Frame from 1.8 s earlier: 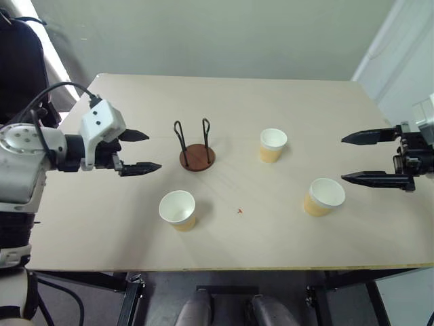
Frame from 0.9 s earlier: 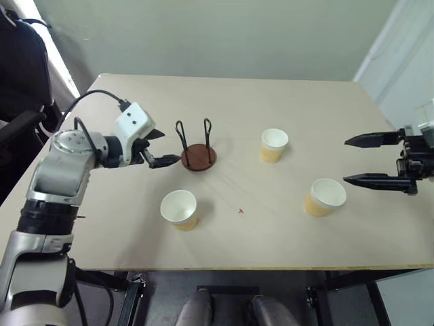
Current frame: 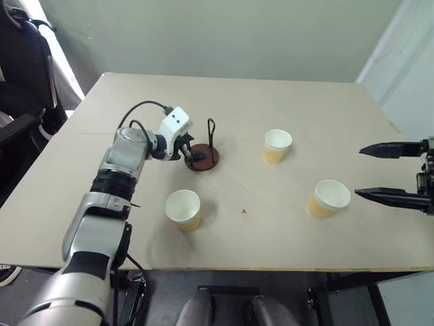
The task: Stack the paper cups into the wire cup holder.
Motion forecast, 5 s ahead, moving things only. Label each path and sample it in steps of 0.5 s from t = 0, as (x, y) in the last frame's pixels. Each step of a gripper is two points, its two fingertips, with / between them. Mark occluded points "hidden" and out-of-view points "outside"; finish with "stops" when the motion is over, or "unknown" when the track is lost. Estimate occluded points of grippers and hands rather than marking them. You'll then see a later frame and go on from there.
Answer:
wire cup holder with wooden base: (201, 149) (204, 147) (242, 147) (250, 187) (255, 203) (257, 200) (256, 197) (256, 197) (253, 196) (250, 196) (249, 197)
yellow and white paper cup: (329, 198) (330, 198) (332, 198) (332, 198) (332, 198) (332, 198) (331, 198) (329, 188) (321, 163) (297, 134) (264, 154)
yellow and white paper cup: (277, 146) (277, 146) (279, 147) (279, 147) (279, 147) (279, 147) (278, 146) (277, 146) (273, 145) (269, 144) (269, 145)
yellow and white paper cup: (184, 210) (186, 210) (188, 211) (188, 211) (189, 211) (186, 210) (181, 210) (180, 210) (176, 210) (172, 211) (170, 213)
left gripper: (194, 139)/(207, 156) (208, 144)/(210, 147) (248, 145)/(250, 148) (256, 184)/(257, 188) (253, 203)/(255, 216) (252, 187)/(256, 211) (238, 171)/(242, 201) (207, 161)/(211, 193) (172, 154)/(177, 190) (144, 148)/(151, 186) (149, 159)/(155, 196)
right gripper: (359, 152)/(354, 191) (363, 152)/(357, 192) (359, 149)/(353, 188) (352, 159)/(348, 199) (348, 166)/(345, 206) (344, 169)/(342, 209) (338, 175)/(338, 211) (334, 172)/(332, 202) (333, 156)/(326, 176) (315, 135)/(304, 148) (275, 156)/(269, 168)

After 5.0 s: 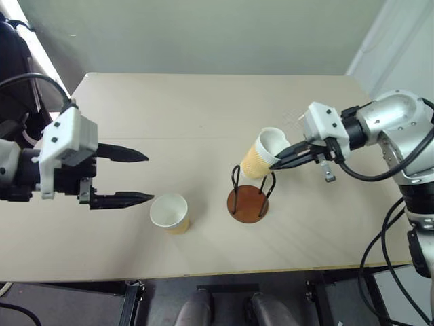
yellow and white paper cup: (264, 154) (262, 168) (256, 182) (254, 187) stops
yellow and white paper cup: (269, 145) (269, 143) (268, 143) (267, 143) (266, 143) (265, 143) (262, 142) (258, 162) (253, 168) (250, 174) (252, 185)
left gripper: (149, 159)/(155, 196) (147, 160)/(153, 198) (147, 162)/(153, 200) (143, 150)/(152, 189) (134, 136)/(149, 176) (129, 132)/(147, 173) (135, 135)/(150, 174) (140, 137)/(153, 176) (138, 139)/(153, 178) (140, 140)/(154, 179) (146, 153)/(155, 194)
right gripper: (275, 156)/(269, 168) (273, 169)/(268, 180) (275, 129)/(273, 153) (269, 125)/(269, 152) (264, 139)/(263, 154) (262, 144)/(261, 150) (271, 142)/(268, 151) (269, 162)/(267, 173) (262, 168)/(262, 177) (254, 168)/(263, 181) (264, 143)/(285, 183)

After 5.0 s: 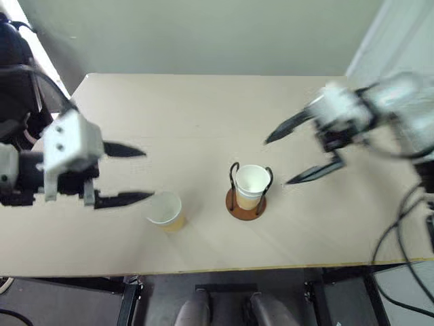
wire cup holder with wooden base: (248, 195) (245, 195) (248, 195) (249, 195) (251, 195) (254, 195) (257, 196) stops
yellow and white paper cup: (251, 189) (249, 188) (252, 189) (253, 189) (256, 189) (258, 189) (261, 190) stops
yellow and white paper cup: (252, 185) (250, 184) (253, 185) (254, 185) (257, 185) (259, 185) (262, 185) stops
yellow and white paper cup: (165, 211) (165, 210) (168, 210) (174, 208) (192, 163) (232, 136) (258, 154) (264, 163) (263, 165) (266, 178) (265, 181)
left gripper: (146, 153)/(155, 194) (158, 199)/(151, 238) (167, 213)/(161, 234) (171, 212)/(170, 222) (185, 167)/(187, 173) (221, 138)/(223, 145) (247, 155)/(248, 162) (255, 165)/(255, 171) (255, 167)/(254, 173) (264, 161)/(250, 181) (222, 130)/(215, 164)
right gripper: (264, 143)/(285, 183) (339, 144)/(353, 185) (341, 148)/(350, 191) (344, 149)/(350, 191) (348, 145)/(351, 188) (355, 148)/(356, 195) (365, 155)/(363, 206) (366, 159)/(361, 211) (365, 160)/(360, 212) (365, 161)/(359, 212) (360, 175)/(354, 218)

